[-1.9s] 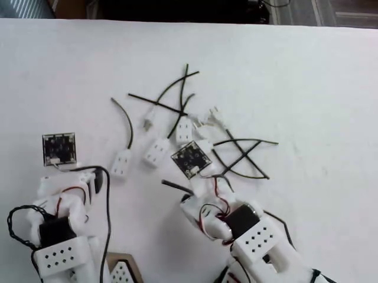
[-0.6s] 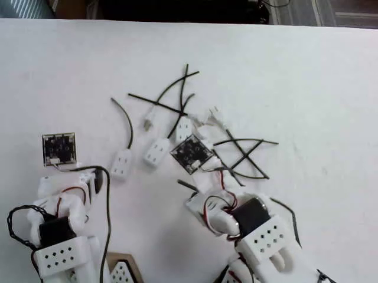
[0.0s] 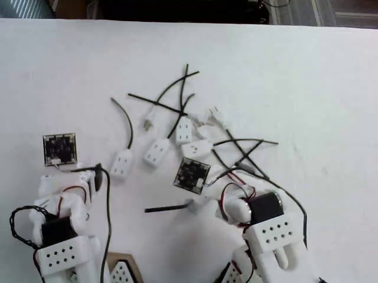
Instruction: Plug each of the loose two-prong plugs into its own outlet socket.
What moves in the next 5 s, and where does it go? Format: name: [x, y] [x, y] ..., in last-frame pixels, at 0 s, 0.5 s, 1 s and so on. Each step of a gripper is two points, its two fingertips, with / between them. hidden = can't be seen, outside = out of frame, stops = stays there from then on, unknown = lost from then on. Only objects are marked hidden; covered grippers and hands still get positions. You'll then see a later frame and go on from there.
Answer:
white plug with black cord: [180, 206] [179, 205] [178, 191] [185, 151] [193, 110] [200, 70] [194, 59] [201, 51] [197, 65] [193, 79] [191, 89]
white outlet socket with black cord: [226, 174] [226, 174] [229, 169] [237, 148] [245, 128] [249, 100] [243, 87] [247, 82] [246, 81] stops
right gripper: [202, 208]/[206, 197] [200, 207]/[203, 196] [198, 196]/[200, 185] [206, 162]/[211, 151] [215, 127]/[221, 117] [220, 87]/[227, 78] [213, 72]/[219, 64] [213, 70]/[220, 61] [202, 79]/[212, 72] [192, 89]/[205, 83] [178, 100]/[194, 94]

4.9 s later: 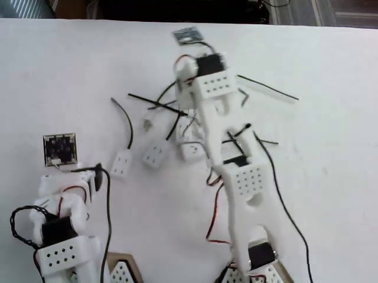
white plug with curved black cord: [161, 99] [161, 99] [161, 99] [160, 98] [168, 105] [164, 125] [150, 137] [150, 138] [147, 129] [157, 130] [194, 150]
left gripper: [99, 163]/[94, 165] [99, 163]/[94, 165] [99, 163]/[94, 165] [99, 163]/[94, 165] [99, 163]/[94, 165] [105, 153]/[99, 156] [122, 128]/[100, 132] [151, 136]/[116, 126] [144, 137]/[107, 129] [150, 139]/[110, 131] [165, 162]/[129, 140]
right gripper: [183, 97]/[198, 92] [159, 110]/[177, 104] [141, 120]/[160, 113] [151, 117]/[162, 113] [161, 121]/[172, 116] [166, 141]/[175, 135] [162, 161]/[172, 152] [162, 165]/[171, 156] [159, 157]/[169, 150] [154, 163]/[164, 157] [157, 175]/[167, 167]

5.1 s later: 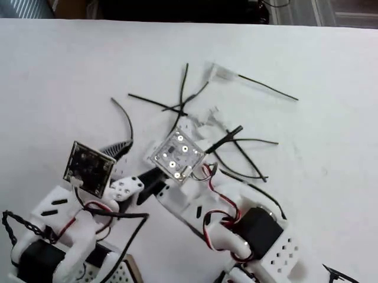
white plug with curved black cord: [202, 154] [227, 141] [216, 128] [169, 118] [153, 118] [137, 118] [133, 118] [137, 119] [141, 119] [146, 119] [168, 113]
left gripper: [167, 167]/[132, 141] [138, 154]/[131, 157] [141, 163]/[131, 162] [115, 161]/[106, 160] [113, 164]/[105, 163] [111, 166]/[103, 166] [113, 161]/[106, 161] [117, 151]/[110, 151] [122, 140]/[115, 140] [138, 144]/[130, 143] [135, 137]/[128, 137]
right gripper: [158, 177]/[168, 169] [181, 150]/[191, 145] [183, 153]/[193, 147] [158, 151]/[166, 144] [147, 150]/[155, 143] [136, 150]/[143, 142] [131, 151]/[139, 142] [130, 152]/[138, 144] [130, 153]/[138, 145] [135, 153]/[142, 145] [149, 149]/[157, 141]

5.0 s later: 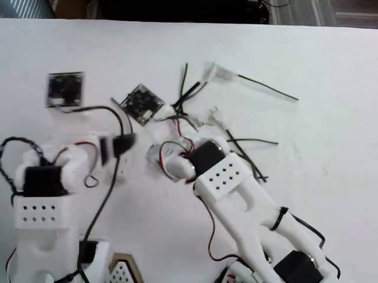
white plug with curved black cord: [168, 113] [213, 99] [225, 103] [233, 106] [225, 107] [193, 113] [161, 116] [159, 115] [155, 114] stops
left gripper: [135, 137]/[128, 137] [151, 157]/[144, 155] [161, 166]/[149, 152] [160, 165]/[147, 147] [143, 151]/[136, 141] [122, 147]/[116, 143] [105, 152]/[100, 151] [105, 153]/[100, 152] [104, 155]/[99, 154] stops
right gripper: [149, 149]/[157, 141] [184, 136]/[193, 130] [196, 136]/[205, 130] [203, 136]/[213, 131] [196, 138]/[205, 133] [165, 143]/[175, 138] [135, 144]/[145, 139] [135, 143]/[144, 138] [135, 143]/[144, 137] [137, 144]/[145, 136] [140, 143]/[147, 135]

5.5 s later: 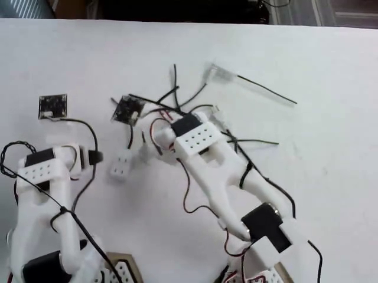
white plug with curved black cord: [155, 114] [155, 112] [150, 114] [148, 114] [144, 113] [140, 111] [167, 88] [223, 62] [251, 56] [252, 54] [250, 58]
white outlet socket with black cord: [166, 137] [162, 134] [160, 135] [160, 135] [158, 132] [154, 126] [182, 113] [236, 100] [258, 97] stops
white outlet socket with black cord: [124, 147] [124, 147] [124, 147] [124, 147] [124, 147] [116, 147] [111, 147] stops
right gripper: [144, 143]/[149, 133] [143, 142]/[149, 133] [137, 142]/[144, 133] [135, 141]/[141, 132] [130, 141]/[136, 131] [128, 134]/[134, 125] [157, 112]/[163, 103] [209, 90]/[216, 81] [239, 84]/[248, 70] [240, 89]/[252, 72] [229, 105]/[242, 94]

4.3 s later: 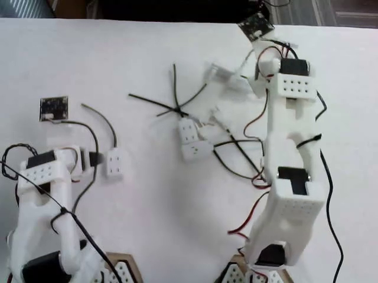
white plug with curved black cord: [252, 53] [251, 56] [249, 60] stops
white plug with straight black cord: [232, 139] [232, 139] [232, 139] [230, 139] [233, 128] [249, 120] [263, 137] [263, 147] [255, 136] stops
white outlet socket with black cord: [216, 146] [216, 146] [216, 146] [216, 146] [215, 145] [216, 150] [217, 154] stops
right gripper: [245, 83]/[256, 64] [233, 99]/[246, 85] [222, 115]/[235, 107] [215, 121]/[228, 117] [221, 103]/[232, 101] [231, 108]/[240, 102] [237, 139]/[241, 130] [241, 155]/[252, 138] [239, 144]/[267, 129] [224, 134]/[248, 141] [218, 130]/[235, 143]

